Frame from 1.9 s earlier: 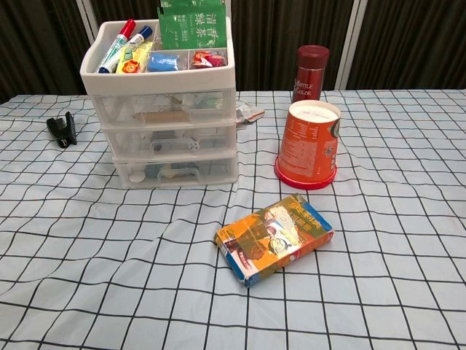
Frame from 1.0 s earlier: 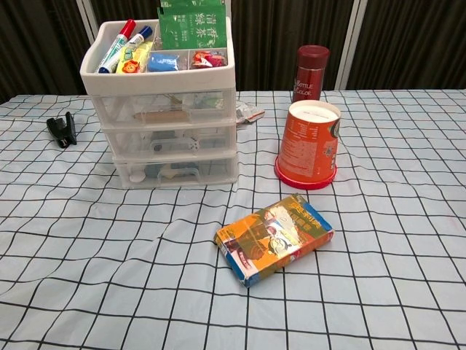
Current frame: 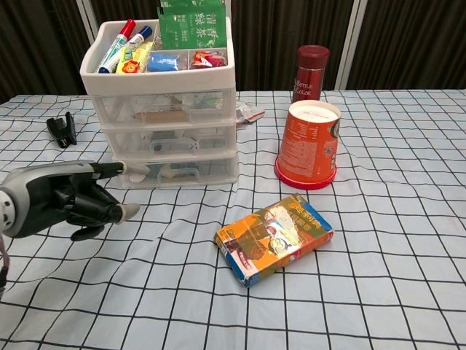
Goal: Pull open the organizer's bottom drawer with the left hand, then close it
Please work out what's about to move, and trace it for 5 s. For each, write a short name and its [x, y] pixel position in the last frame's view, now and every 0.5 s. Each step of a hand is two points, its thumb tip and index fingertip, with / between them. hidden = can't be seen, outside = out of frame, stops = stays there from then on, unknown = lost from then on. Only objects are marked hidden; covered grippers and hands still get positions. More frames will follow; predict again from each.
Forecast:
clear plastic drawer: [177, 165] [177, 165] [177, 165] [177, 165] [177, 165] [177, 165] [177, 165] [178, 164] [181, 171] [181, 177] [181, 178]
five-fingered robot hand: [138, 207]/[149, 170] [180, 202]/[182, 176] [190, 198]/[186, 176] [192, 202]/[186, 180] [196, 202]/[191, 181] [200, 201]/[195, 180] [201, 201]/[197, 179] [204, 201]/[199, 179] [205, 214]/[202, 188] [187, 235]/[194, 207] [149, 225]/[165, 188]

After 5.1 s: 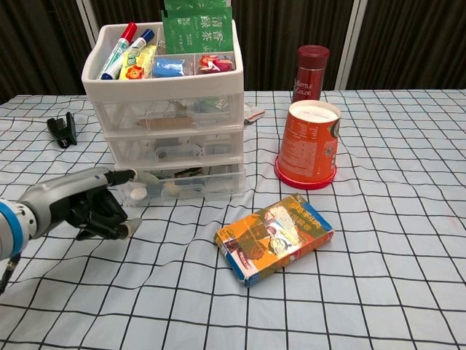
clear plastic drawer: [181, 178] [181, 178] [181, 178] [177, 195] [166, 208] stops
small black metal staple remover: [189, 174] [189, 174] [189, 174] [185, 195] [177, 213] stops
five-fingered robot hand: [141, 222]/[158, 182] [108, 202]/[129, 157] [118, 208]/[140, 178] [119, 216]/[127, 211] [103, 227]/[112, 223] [110, 223]/[130, 185] [131, 180]/[144, 169] [151, 188]/[160, 183] [164, 199]/[171, 190] [177, 207]/[181, 195] [182, 210]/[183, 198]

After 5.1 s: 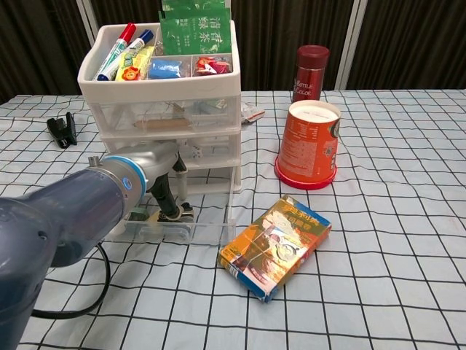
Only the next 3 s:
small black metal staple remover: [177, 213] [177, 213] [178, 213] [180, 209] [176, 202] [152, 179] [60, 146]
five-fingered robot hand: [182, 210]/[183, 198] [189, 216]/[189, 205] [192, 212]/[192, 204] [192, 205]/[194, 202] [184, 194]/[191, 193] [159, 167]/[166, 168] [66, 130]/[74, 133]

